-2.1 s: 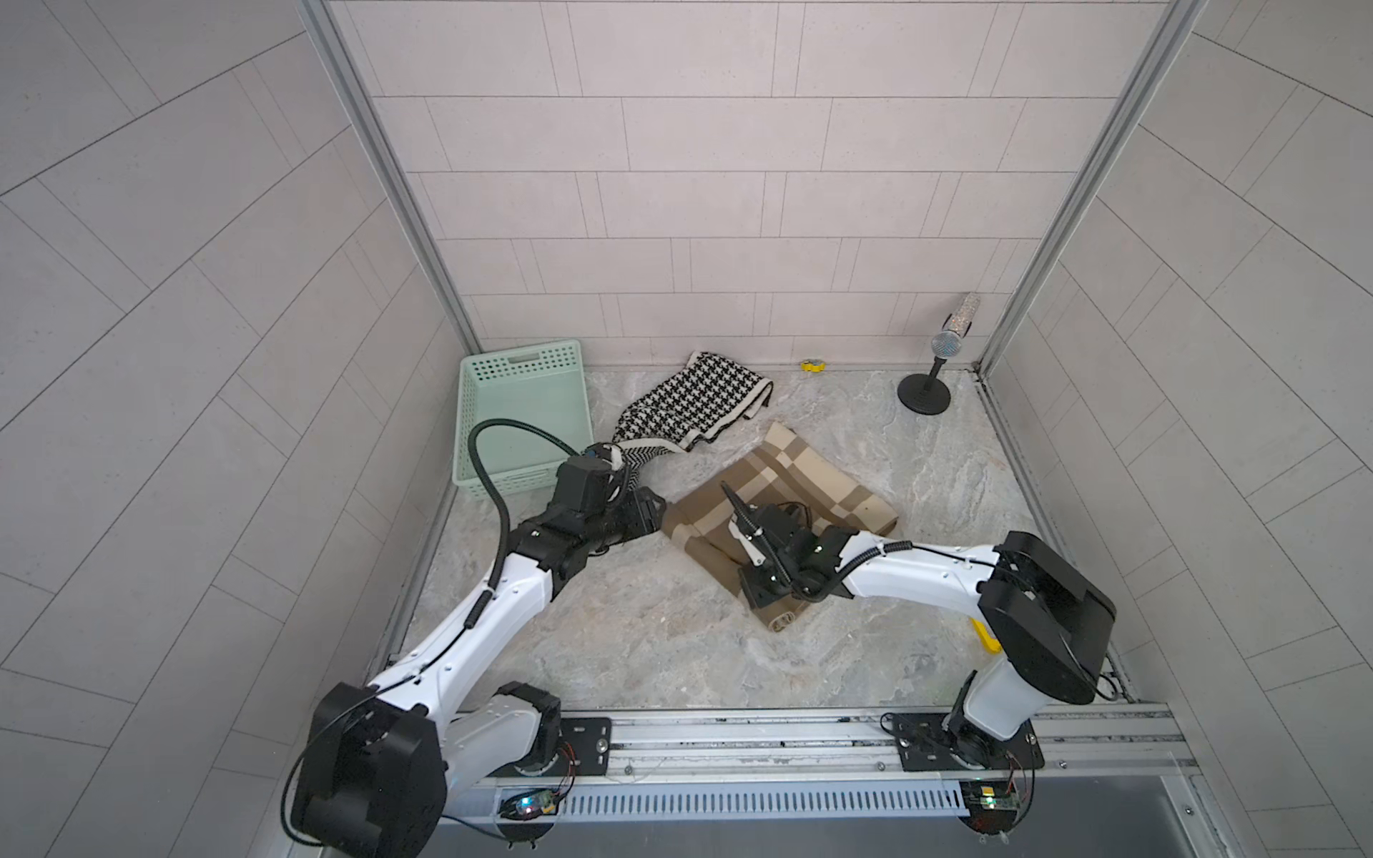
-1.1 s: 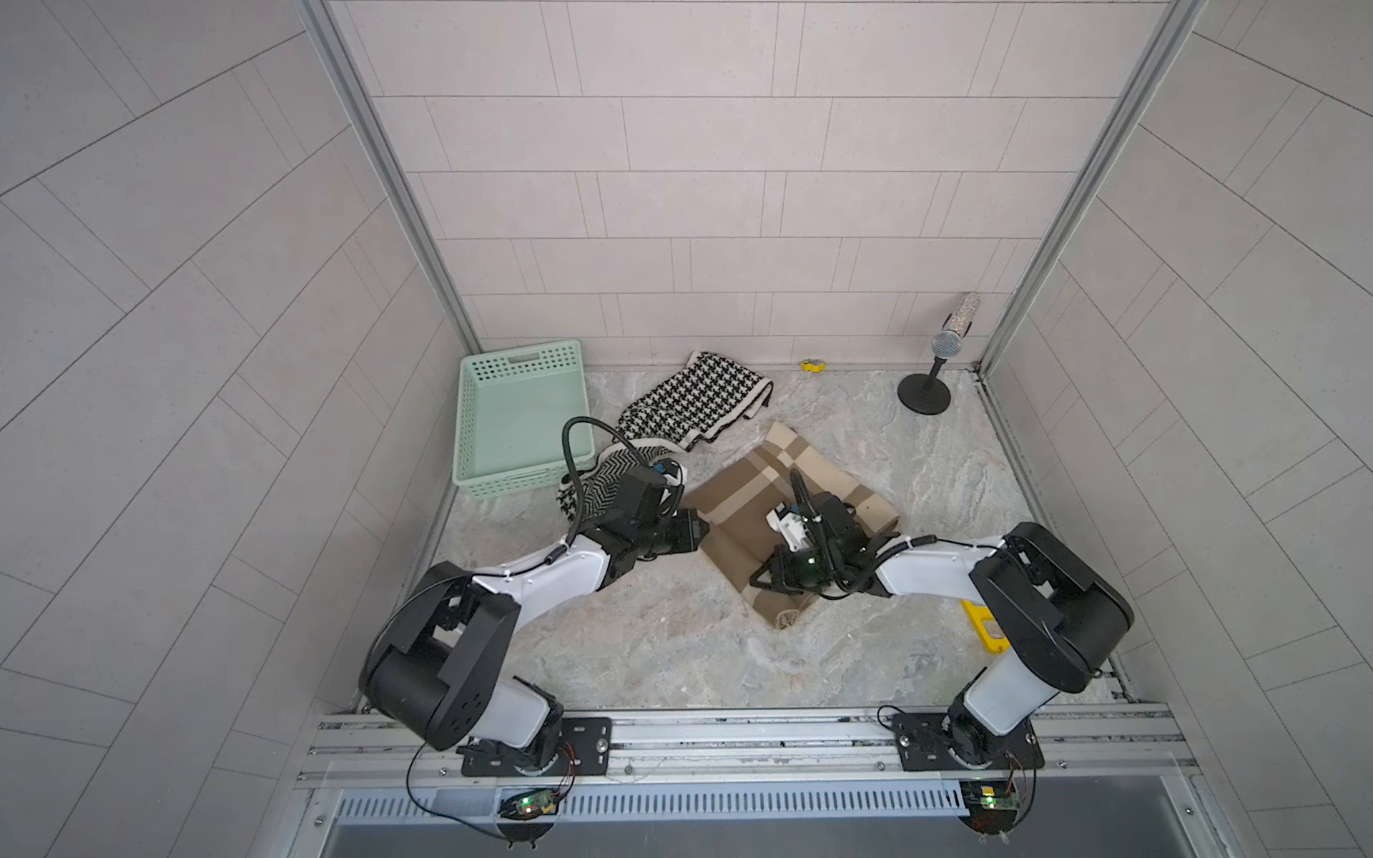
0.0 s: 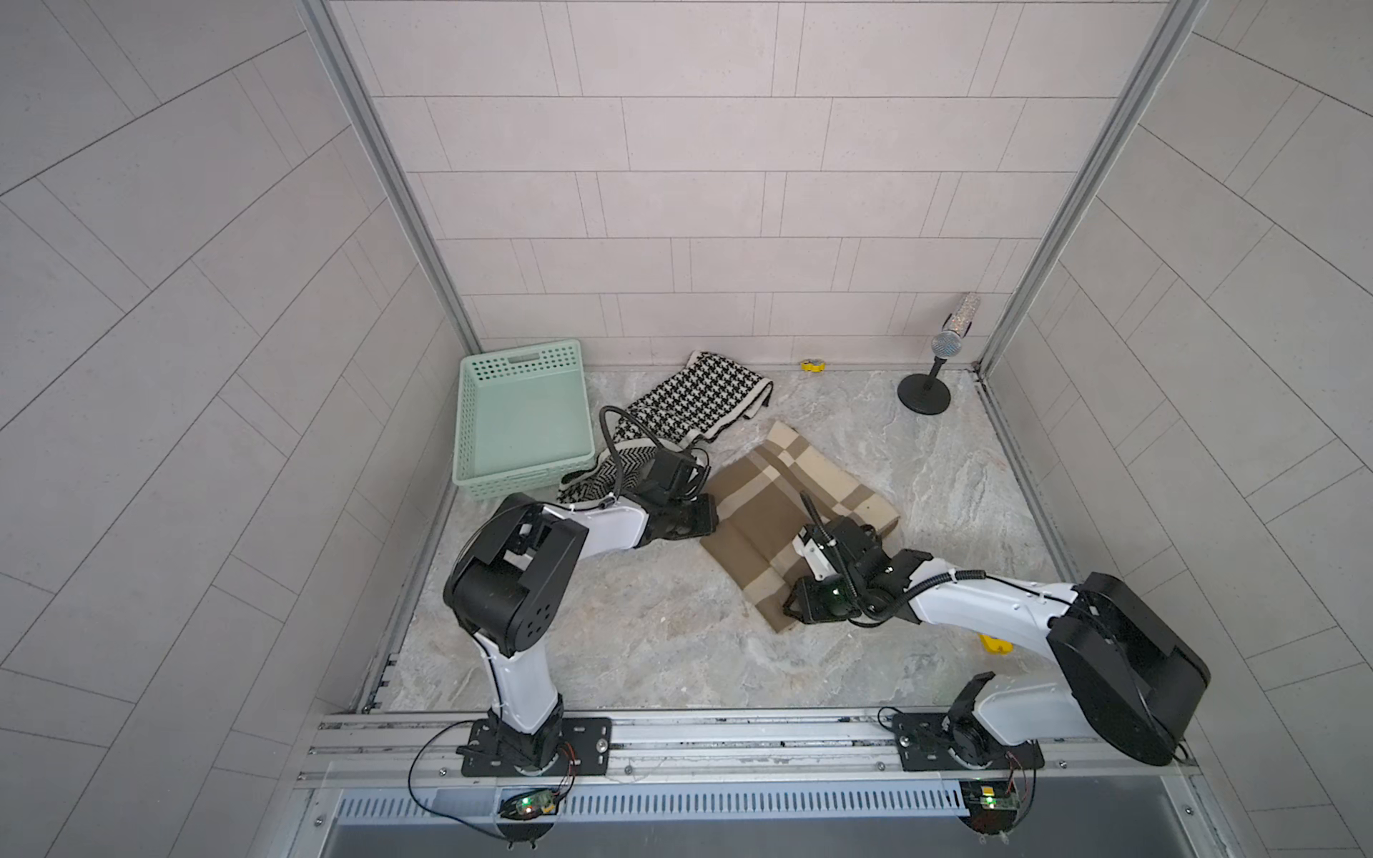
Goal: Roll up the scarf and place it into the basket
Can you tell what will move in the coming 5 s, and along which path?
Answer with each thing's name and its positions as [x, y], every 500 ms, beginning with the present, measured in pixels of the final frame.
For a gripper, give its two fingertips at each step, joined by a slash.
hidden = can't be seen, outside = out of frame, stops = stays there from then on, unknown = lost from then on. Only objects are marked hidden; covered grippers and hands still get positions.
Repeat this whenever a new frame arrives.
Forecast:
brown plaid scarf: [787, 523] [787, 523] [787, 523] [787, 518] [783, 504] [762, 540] [779, 534] [796, 523] [801, 522] stops
left gripper: [712, 532]/[719, 515] [712, 530]/[719, 515] [712, 530]/[719, 515] [713, 528]/[720, 513] [717, 519]/[725, 504] [684, 508]/[687, 489] [684, 530]/[689, 513] [721, 551]/[727, 534] [739, 526]/[744, 511] stops
right gripper: [789, 618]/[783, 605] [808, 629]/[794, 607] [781, 610]/[764, 596] [767, 588]/[748, 575] [742, 568]/[725, 556] [742, 631]/[725, 607] [755, 596]/[749, 588] [768, 579]/[759, 573] [780, 578]/[771, 569] [790, 575]/[778, 561] [770, 568]/[753, 553]

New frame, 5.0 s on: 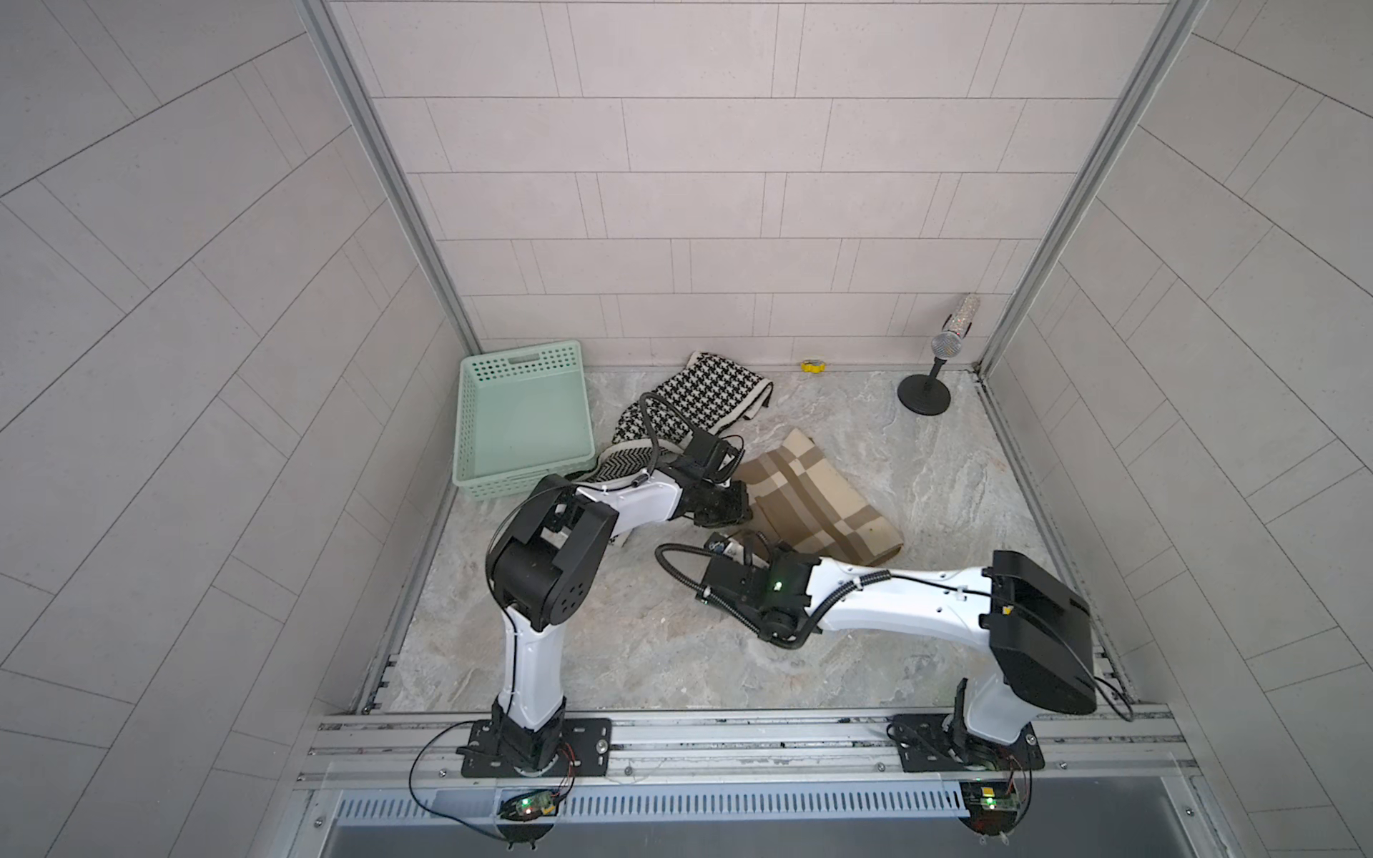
brown plaid scarf: [807, 515] [808, 512] [807, 513] [802, 531] [803, 531] [782, 538] [761, 545] [747, 547] [747, 545] [749, 538] [753, 534]
left gripper: [747, 519]/[751, 504] [751, 518]/[756, 504] [725, 495]/[729, 478] [712, 510]/[717, 491] [725, 523]/[733, 505] [710, 522]/[722, 509] [694, 521]/[710, 512] [678, 528]/[697, 519] [678, 528]/[697, 519] [676, 517]/[693, 511] [691, 517]/[697, 500]
right gripper: [770, 568]/[753, 553] [762, 566]/[745, 552] [753, 583]/[734, 564] [779, 594]/[769, 579] [779, 583]/[770, 574] [769, 594]/[759, 583] [759, 605]/[749, 592] [769, 632]/[754, 608] [755, 609]/[738, 594] [742, 646]/[725, 620] [764, 601]/[753, 590]

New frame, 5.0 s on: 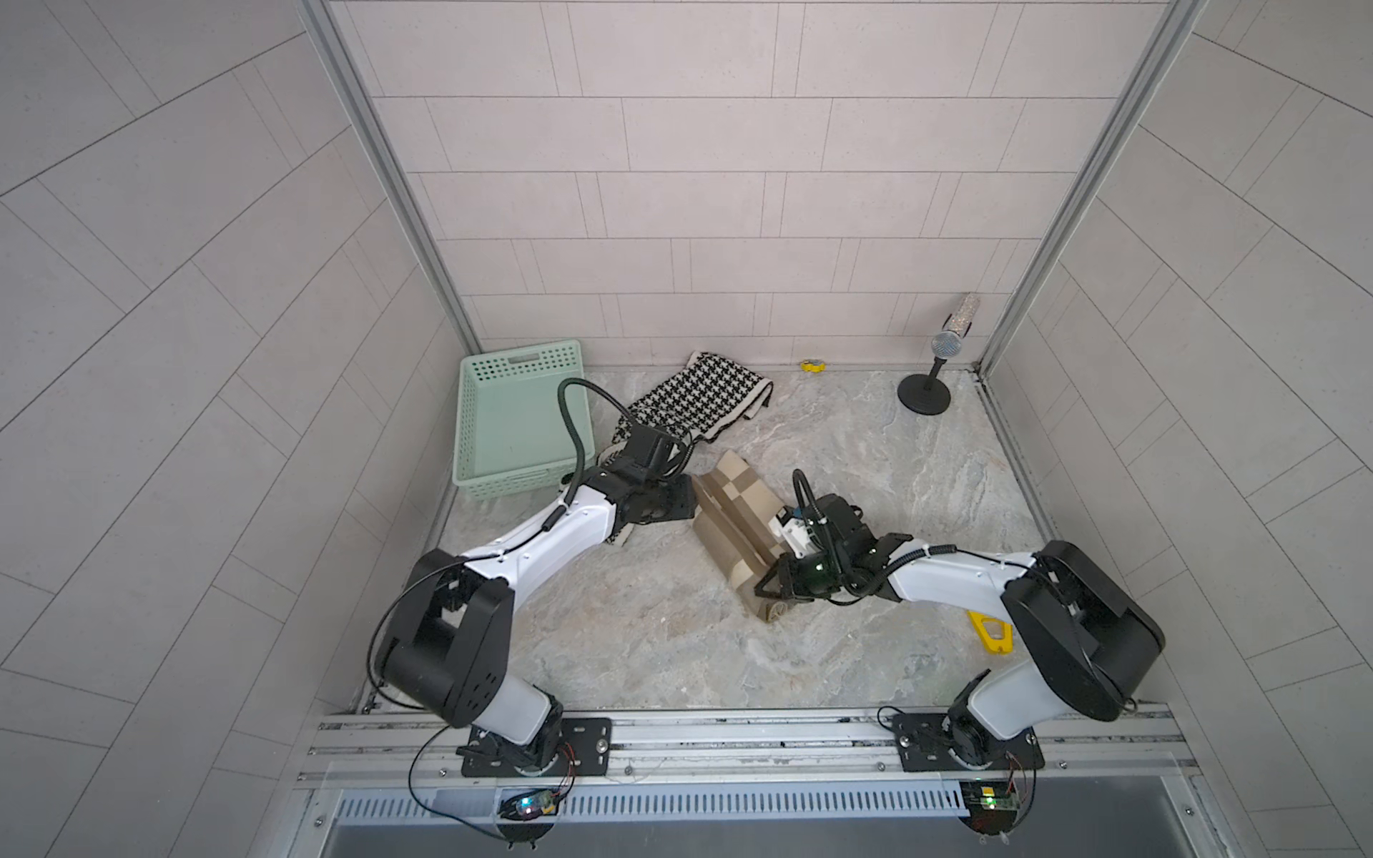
brown plaid scarf: [753, 534] [758, 531] [762, 529] [762, 528] [756, 529] [755, 543] [765, 549] [775, 551] stops
left gripper: [691, 517]/[697, 500] [715, 510]/[721, 494] [729, 506]/[736, 491] [729, 506]/[736, 491] [720, 492]/[727, 477] [702, 491]/[708, 472] [737, 516]/[743, 498] [762, 511]/[766, 495] [766, 511]/[777, 487] [766, 508]/[777, 487] [742, 503]/[751, 480]
right gripper: [764, 601]/[753, 590] [776, 597]/[766, 586] [781, 589]/[770, 578] [775, 577]/[758, 565] [762, 579]/[743, 564] [758, 598]/[745, 582] [770, 589]/[761, 581] [787, 583]/[779, 577] [807, 605]/[792, 581] [770, 601]/[751, 579] [782, 594]/[766, 575]

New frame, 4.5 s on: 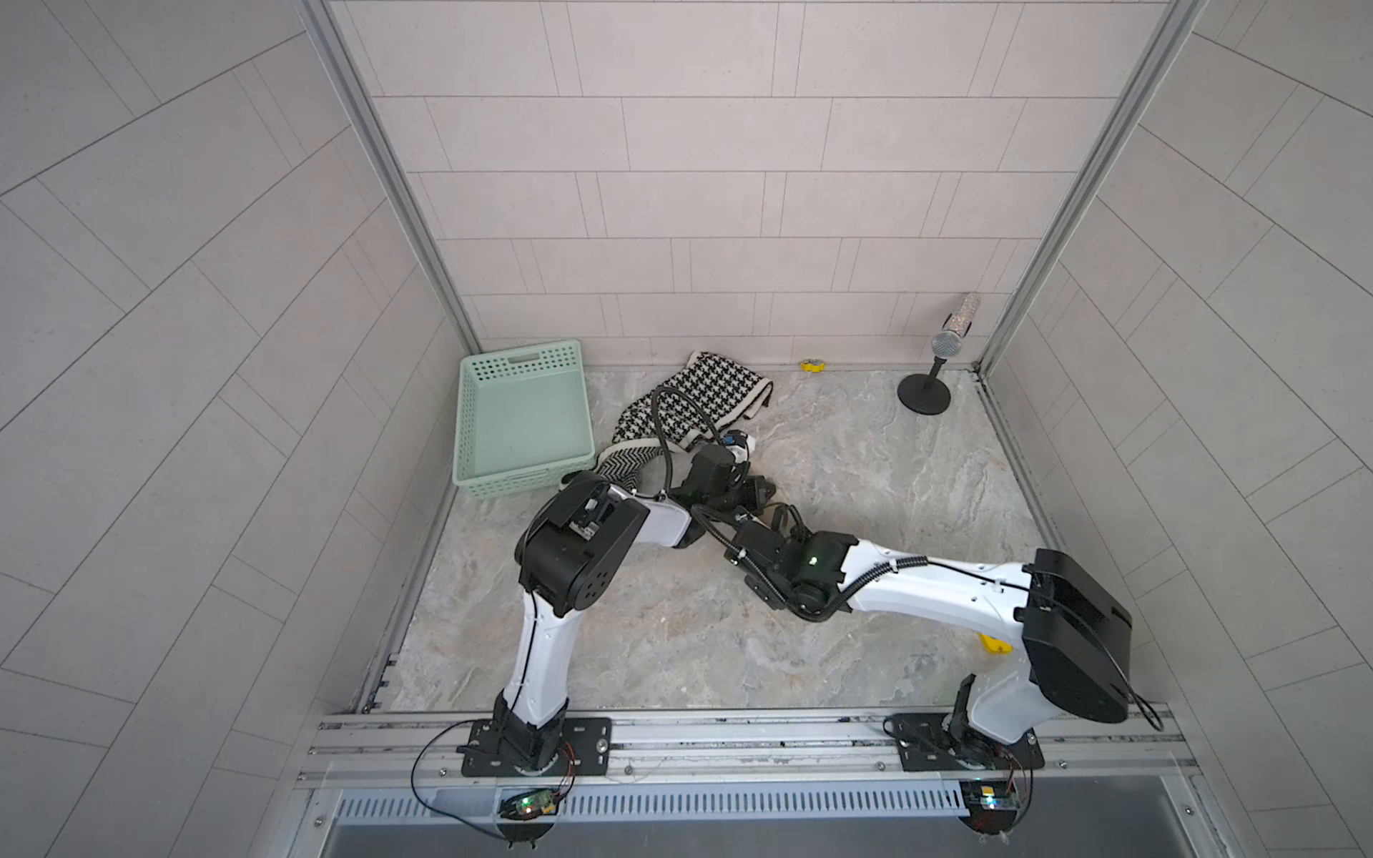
brown plaid scarf: [775, 541] [779, 542] [784, 544] [788, 543] [792, 540] [794, 538] [796, 536] stops
left gripper: [766, 508]/[777, 487] [742, 503]/[751, 480] [719, 497]/[726, 473] [747, 516]/[754, 493] [780, 536]/[788, 515] [786, 533]/[792, 514] [788, 530]/[792, 511] [789, 530]/[793, 511] [799, 521]/[804, 502] [804, 503]/[809, 486] [801, 498]/[807, 482]
right gripper: [770, 601]/[751, 579] [782, 594]/[766, 575] [794, 587]/[780, 571] [798, 582]/[784, 567] [801, 578]/[786, 564] [811, 581]/[797, 566] [836, 605]/[826, 584] [824, 605]/[813, 585] [832, 616]/[826, 594] stops

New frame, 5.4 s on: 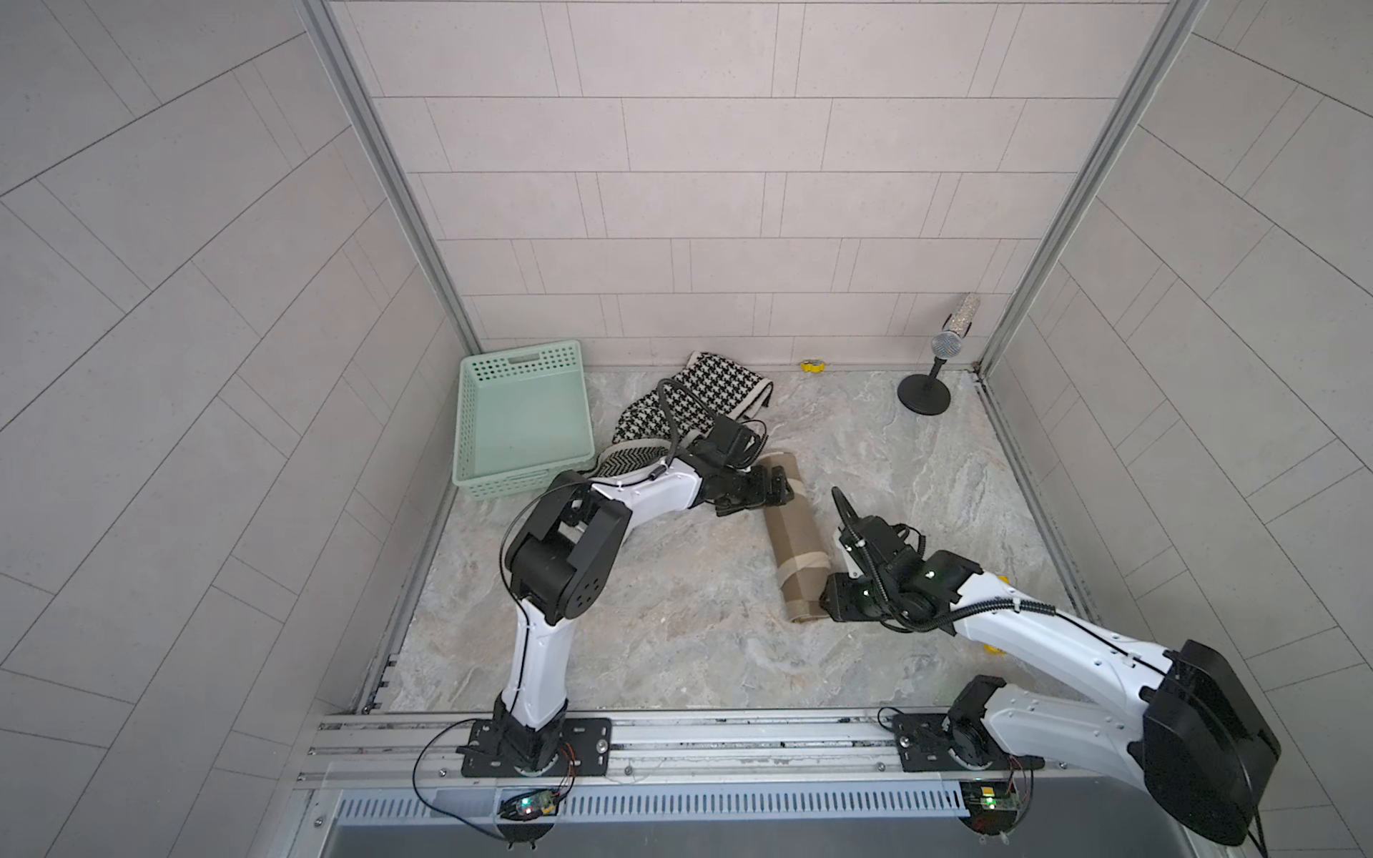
brown plaid scarf: [794, 536] [798, 534] [798, 534] [797, 531] [774, 506] [666, 401] [612, 369] [596, 386] [579, 403] stops
left gripper: [789, 502]/[789, 480] [789, 493]/[789, 474] [807, 534]/[807, 513] [801, 532]/[803, 510] [774, 510]/[779, 489] [664, 411]/[671, 389] [609, 382]/[619, 362] [590, 401]/[602, 383] [572, 419]/[586, 404] [589, 429]/[604, 414] [631, 431]/[646, 418]
right gripper: [828, 616]/[820, 596] [832, 562]/[824, 543] [828, 577]/[820, 562] [834, 565]/[824, 549] [844, 554]/[834, 535] [873, 546]/[862, 521] [888, 544]/[879, 516] [895, 547]/[889, 518] [903, 550]/[899, 520] [905, 547]/[904, 517] [905, 541]/[905, 511]

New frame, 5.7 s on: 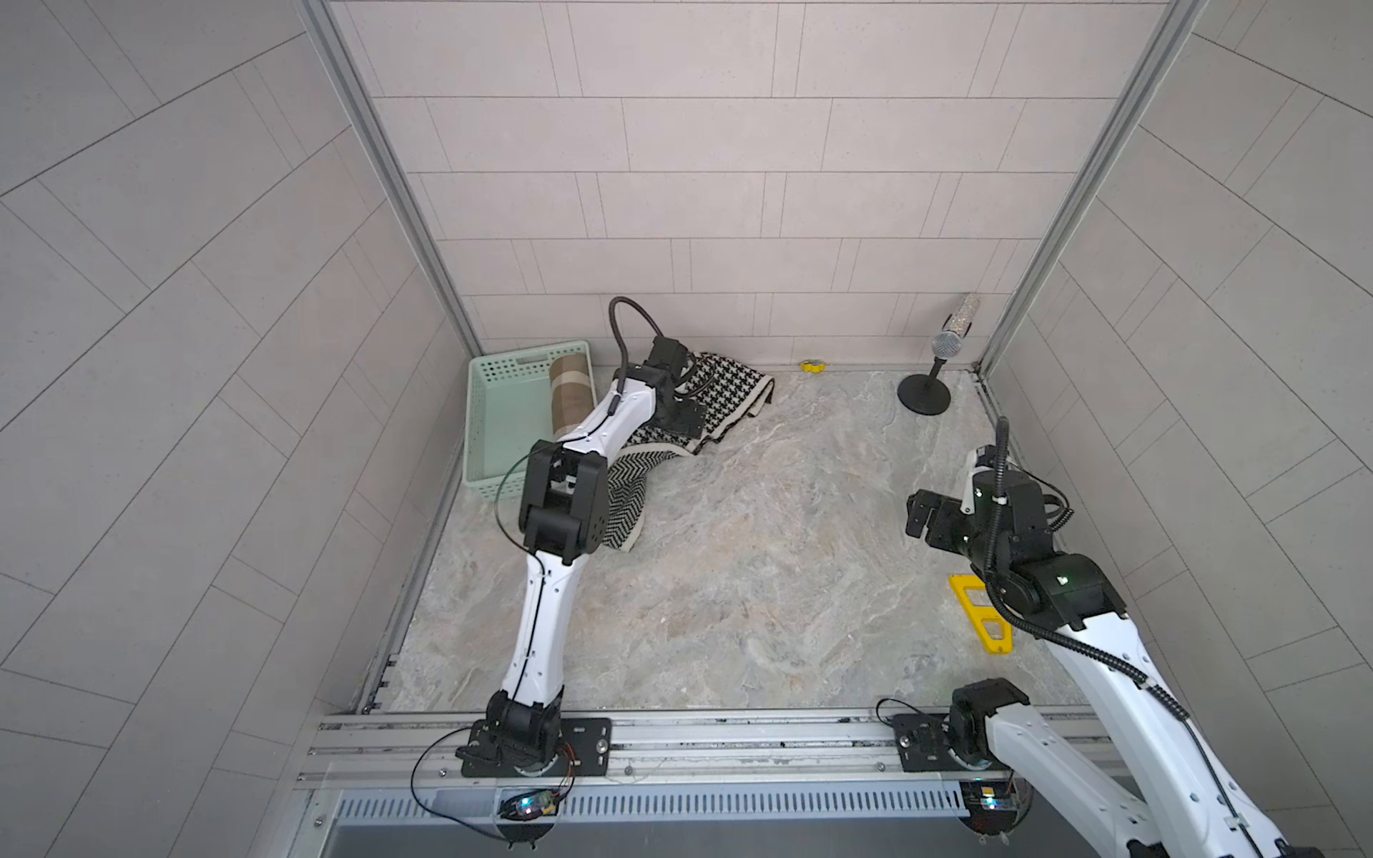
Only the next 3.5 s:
black and white houndstooth scarf: [667, 438] [680, 442] [757, 547] [779, 577] [779, 577] [778, 576] [760, 539] [736, 512]
left gripper: [689, 435]/[704, 423] [699, 448]/[714, 435] [798, 571]/[813, 549] [708, 559]/[722, 545] [654, 605]/[669, 593] [651, 599]/[666, 590] [640, 514]/[648, 504] [639, 446]/[645, 435]
right gripper: [905, 532]/[907, 502] [910, 543]/[912, 513] [907, 534]/[912, 500] [916, 528]/[922, 499] [926, 541]/[935, 515] [924, 546]/[932, 523] [919, 550]/[928, 527] [893, 578]/[892, 555]

